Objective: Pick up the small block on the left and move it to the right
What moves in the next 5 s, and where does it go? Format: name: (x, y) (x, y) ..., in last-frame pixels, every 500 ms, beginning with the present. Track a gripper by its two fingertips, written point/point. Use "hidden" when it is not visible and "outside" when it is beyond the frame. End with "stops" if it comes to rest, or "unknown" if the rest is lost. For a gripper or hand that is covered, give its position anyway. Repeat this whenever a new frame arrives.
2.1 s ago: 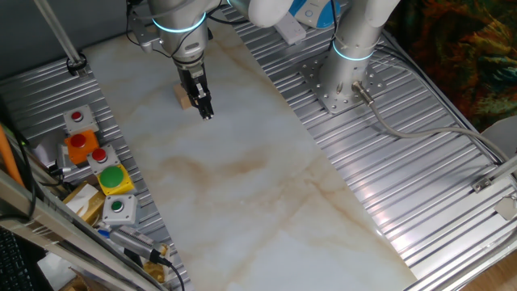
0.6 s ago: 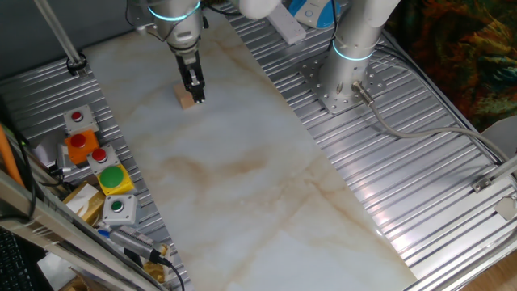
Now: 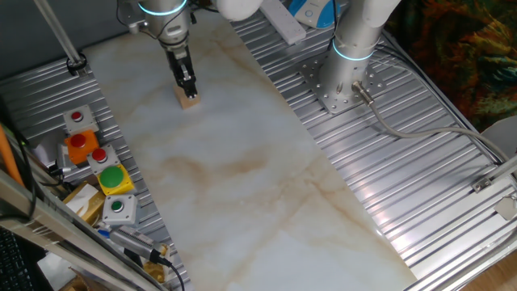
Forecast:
gripper: (192, 98)/(182, 78) (188, 92)/(177, 73) (188, 88)/(176, 70) (187, 88)/(176, 70) (189, 87)/(177, 70) (188, 87)/(177, 70) (189, 88)/(175, 66) (189, 88)/(176, 66) (187, 91)/(174, 69) (182, 98)/(169, 77) (182, 106)/(169, 85)

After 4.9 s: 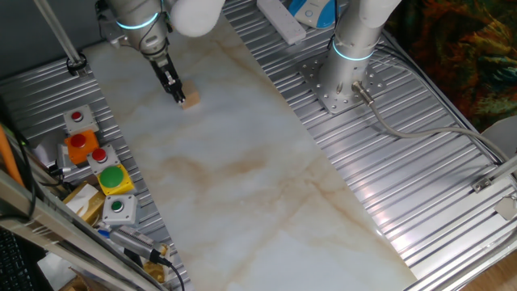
small wooden block: (187, 95) (187, 95) (187, 95) (188, 94) (190, 93) (191, 91) (194, 95) (197, 114) (204, 148) (212, 175) (220, 183)
gripper: (182, 105)/(169, 84) (185, 107)/(172, 86) (185, 107)/(172, 86) (184, 105)/(175, 91) (183, 104)/(176, 92) (185, 99)/(178, 87) (186, 101)/(179, 88) (189, 122)/(183, 107) (196, 155)/(190, 138) (204, 186)/(199, 168) (211, 193)/(206, 175)

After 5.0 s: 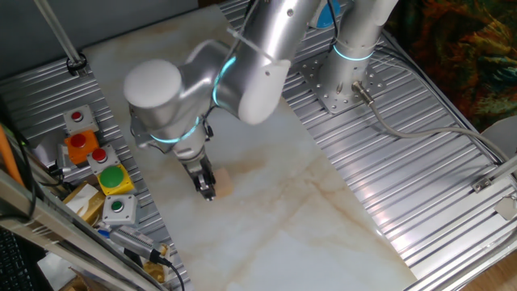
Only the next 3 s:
gripper: (211, 193)/(206, 175) (215, 198)/(210, 181) (215, 198)/(210, 181) (216, 198)/(210, 180) (216, 201)/(209, 177) (216, 188)/(207, 165) (205, 150)/(198, 136)

